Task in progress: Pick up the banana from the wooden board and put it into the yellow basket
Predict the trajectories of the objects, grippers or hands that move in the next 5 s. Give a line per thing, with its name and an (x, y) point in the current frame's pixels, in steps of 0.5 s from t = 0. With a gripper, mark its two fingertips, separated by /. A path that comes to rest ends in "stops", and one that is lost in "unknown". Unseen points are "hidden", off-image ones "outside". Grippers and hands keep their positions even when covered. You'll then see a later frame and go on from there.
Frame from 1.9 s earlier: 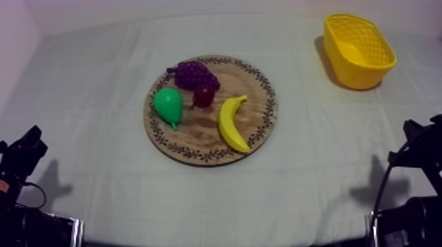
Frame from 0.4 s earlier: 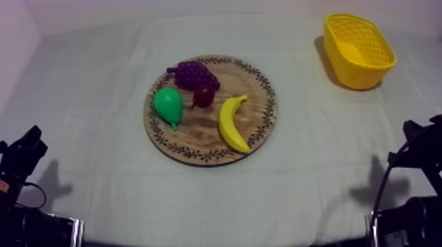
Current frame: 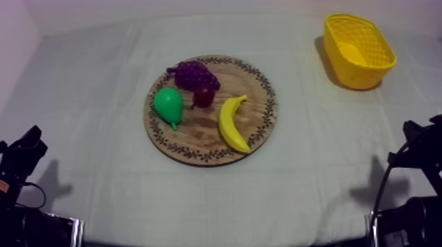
robot's right gripper: (406, 125)/(407, 125) (406, 125)/(406, 125) (404, 92)/(406, 91) (363, 30)/(365, 29) (269, 79)/(272, 77) (243, 97)/(249, 94) (222, 97)/(274, 82) (225, 98)/(271, 87) (221, 114)/(261, 99) (218, 120)/(253, 104) (216, 123)/(248, 108)

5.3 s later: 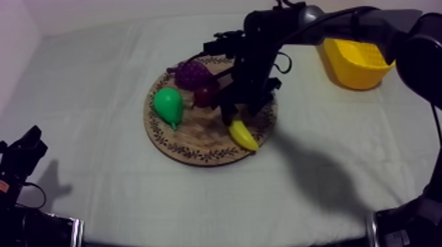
yellow toy banana: (236, 126) (243, 126) (256, 88) (300, 48) (355, 18) (368, 36) (362, 51) (358, 58) stops
robot's right gripper: (225, 122)/(251, 111) (231, 129)/(243, 121) (236, 103)/(248, 96) (279, 26)/(292, 25) (346, 8)/(357, 11) (357, 31)/(368, 34) (348, 41)/(361, 44) (356, 35)/(364, 36) (389, 40)/(390, 40) (393, 87)/(393, 87) (398, 133)/(398, 133)

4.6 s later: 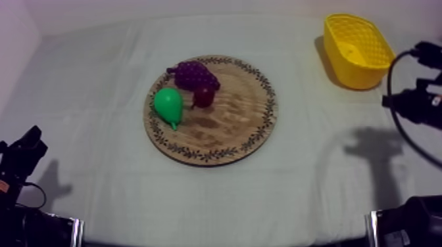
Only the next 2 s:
robot's right gripper: (393, 100)/(393, 100) (400, 132)/(401, 132) (407, 127)/(407, 127) stops

